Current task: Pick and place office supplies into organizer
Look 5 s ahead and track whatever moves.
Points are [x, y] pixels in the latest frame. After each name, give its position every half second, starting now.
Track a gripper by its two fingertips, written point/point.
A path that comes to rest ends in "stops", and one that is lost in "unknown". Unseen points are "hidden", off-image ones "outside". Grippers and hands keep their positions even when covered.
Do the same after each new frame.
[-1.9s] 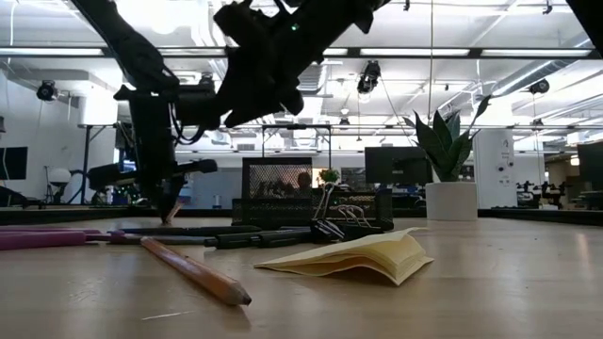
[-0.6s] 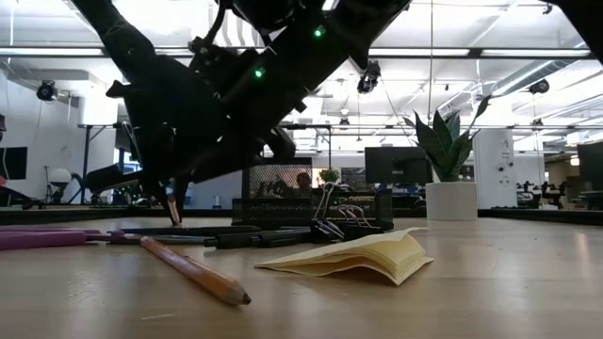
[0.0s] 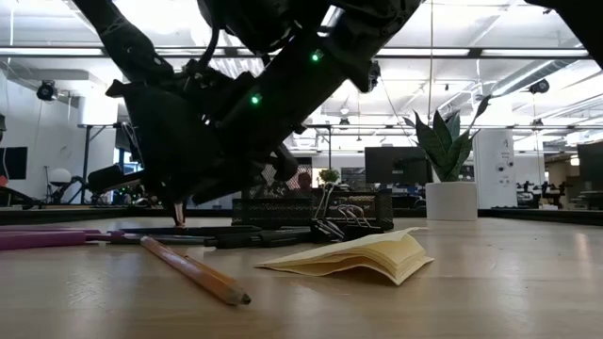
orange pencil: [179, 209] [181, 210] [183, 210] [184, 210] [186, 209] [187, 209] [195, 208] [203, 207] [207, 203] [212, 203] [204, 211]
robot's left gripper: [166, 240]/[166, 240] [172, 239]/[172, 239] [172, 240]/[172, 240] [170, 240]/[170, 240] [170, 240]/[170, 240] [170, 239]/[170, 239] [173, 238]/[173, 238] [188, 223]/[188, 223] stops
robot's right gripper: [169, 202]/[194, 202] [169, 212]/[194, 210] [177, 213]/[193, 212] [175, 203]/[185, 203] [177, 199]/[188, 200] [190, 199]/[195, 199] [209, 212]/[213, 211] [217, 207]/[218, 207] [236, 191]/[236, 191] [252, 193]/[254, 191] [279, 195]/[285, 189]

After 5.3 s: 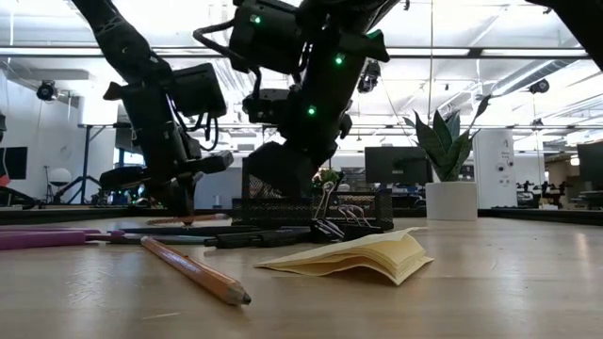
robot's left gripper: [189, 220]/[189, 220] [196, 221]/[196, 221] [169, 176]/[168, 176] [160, 188]/[153, 190] [137, 200]/[137, 200] [152, 201]/[152, 201] [150, 205]/[150, 205] [148, 214]/[148, 214] [145, 222]/[145, 222] [140, 227]/[140, 227] [135, 233]/[135, 233]
robot's right gripper: [287, 194]/[294, 187] [269, 190]/[272, 186] [275, 170]/[277, 167] [289, 155]/[288, 152] [294, 142]/[294, 141] [298, 147]/[297, 146] [299, 148]/[299, 147] [297, 147]/[297, 146] [296, 146]/[296, 146] [227, 111]/[230, 115] [200, 144]/[208, 147]

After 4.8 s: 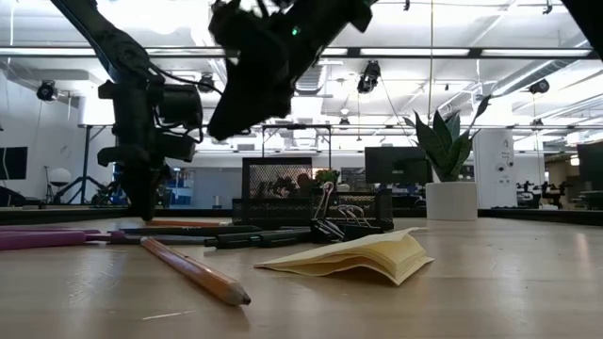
orange pencil: [186, 223] [189, 222] [190, 222] [193, 222] [195, 222] [196, 222] [199, 222] [206, 222] [205, 222] [190, 219] [209, 193]
robot's left gripper: [135, 233]/[135, 233] [135, 233]/[135, 233] [135, 233]/[135, 233] [139, 233]/[139, 233] [139, 233]/[139, 233] [142, 233]/[142, 233] [143, 232]/[143, 232] [151, 232]/[151, 232] [147, 234]/[147, 234] [177, 186]/[177, 186] [182, 111]/[182, 111]
robot's right gripper: [210, 137]/[216, 140] [200, 171]/[209, 172] [203, 197]/[211, 194] [231, 193]/[238, 187] [227, 198]/[235, 197] [243, 227]/[250, 222] [232, 226]/[240, 222] [225, 235]/[232, 233] [231, 237]/[233, 236] [231, 230]/[232, 230] [238, 188]/[238, 188]

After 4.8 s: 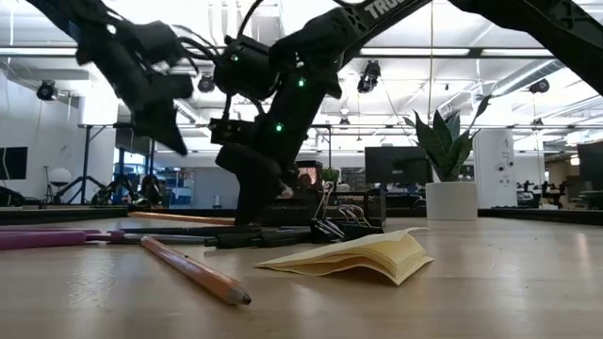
orange pencil: [184, 218] [248, 155] [302, 109] [315, 128] [324, 138] [314, 126] [314, 127] [314, 141] [309, 159] [307, 166] [307, 166]
robot's left gripper: [184, 143]/[184, 143] [174, 68]/[174, 68] [167, 37]/[167, 37] [161, 31]/[161, 31] [164, 37]/[164, 37] [164, 39]/[164, 39] [164, 39]/[164, 39] [165, 47]/[165, 47] [164, 50]/[164, 50] stops
robot's right gripper: [239, 226]/[239, 226] [276, 120]/[276, 119] [338, 75]/[337, 74] [348, 96]/[348, 96] [354, 107]/[354, 107] [346, 91]/[345, 90] [347, 96]/[346, 96] [348, 113]/[347, 112] [336, 113]/[326, 104] [379, 95]/[363, 109] [354, 151]/[329, 154]

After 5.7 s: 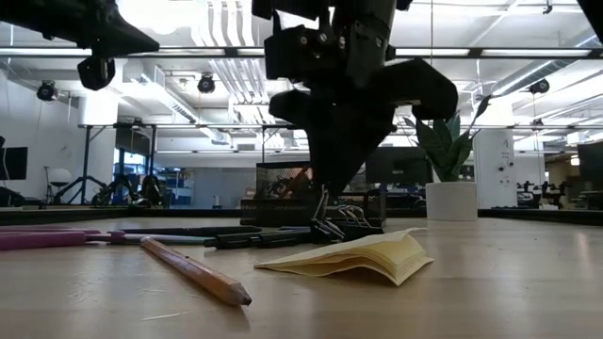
black binder clip: [326, 221] [322, 222] [308, 197] [281, 141] [279, 188] stops
robot's left gripper: [161, 52]/[161, 52] [164, 58]/[164, 58] [165, 60]/[165, 60] stops
robot's right gripper: [333, 196]/[323, 194] [327, 195]/[327, 195] [298, 168]/[298, 168] [285, 124]/[285, 124] [291, 139]/[291, 139] [343, 136]/[338, 138] [342, 162]/[344, 156] [337, 200]/[344, 191] [351, 204]/[358, 195] [347, 216]/[352, 209] [343, 216]/[344, 215]

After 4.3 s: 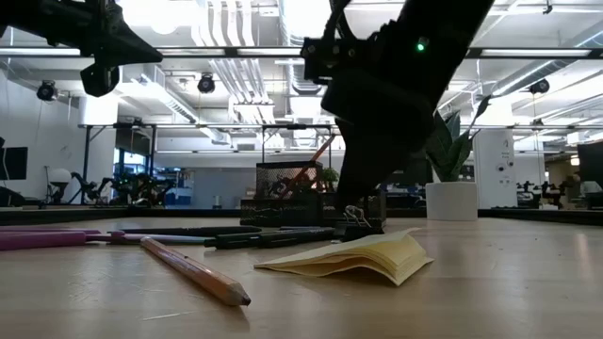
black binder clip: [351, 224] [348, 225] [332, 191] [306, 157] [293, 163] [292, 180] [292, 189] [292, 195] stops
robot's right gripper: [342, 211]/[349, 203] [346, 216]/[348, 213] [339, 209]/[339, 209] [297, 136]/[297, 136] [294, 153]/[294, 153] [293, 169]/[293, 169] [290, 170]/[294, 172] [366, 164]/[348, 163] [386, 199]/[354, 194] [363, 204]/[339, 197] [356, 222]/[334, 214]

